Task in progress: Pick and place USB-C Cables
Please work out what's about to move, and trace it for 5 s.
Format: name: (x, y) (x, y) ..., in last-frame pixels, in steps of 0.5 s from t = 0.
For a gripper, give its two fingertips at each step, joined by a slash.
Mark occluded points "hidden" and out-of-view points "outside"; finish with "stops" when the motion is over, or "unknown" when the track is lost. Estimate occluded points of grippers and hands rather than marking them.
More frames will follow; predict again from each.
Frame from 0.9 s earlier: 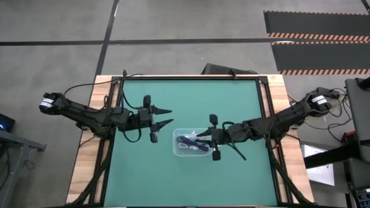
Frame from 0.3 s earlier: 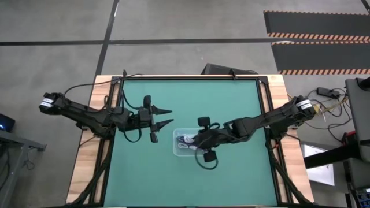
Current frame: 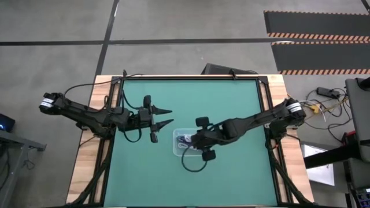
left gripper: (172, 111)/(174, 120) (172, 111)/(174, 120) (172, 112)/(174, 120) (172, 112)/(174, 120) (172, 112)/(174, 120) (172, 112)/(174, 120) (172, 112)/(173, 120) (171, 112)/(172, 120) (163, 117)/(163, 125) (155, 118)/(155, 126) (147, 116)/(147, 123)
right gripper: (183, 138)/(184, 144) (180, 139)/(182, 143) (181, 139)/(182, 143) (181, 140)/(183, 143) (182, 140)/(183, 143) (182, 140)/(183, 143) (182, 140)/(183, 144) (182, 138)/(184, 144) (189, 133)/(191, 140) (207, 119)/(207, 124) (221, 111)/(220, 114)

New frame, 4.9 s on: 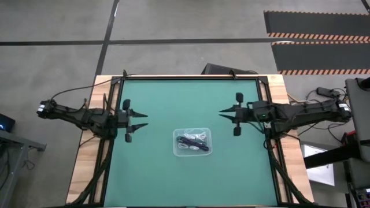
left gripper: (148, 116)/(148, 124) (145, 115)/(145, 123) (141, 114)/(142, 121) (140, 114)/(141, 121) (142, 117)/(143, 121) (144, 119)/(144, 121) stops
right gripper: (219, 112)/(219, 114) (229, 110)/(228, 113) (239, 108)/(238, 111) (243, 109)/(242, 112) (238, 112)/(237, 115) stops

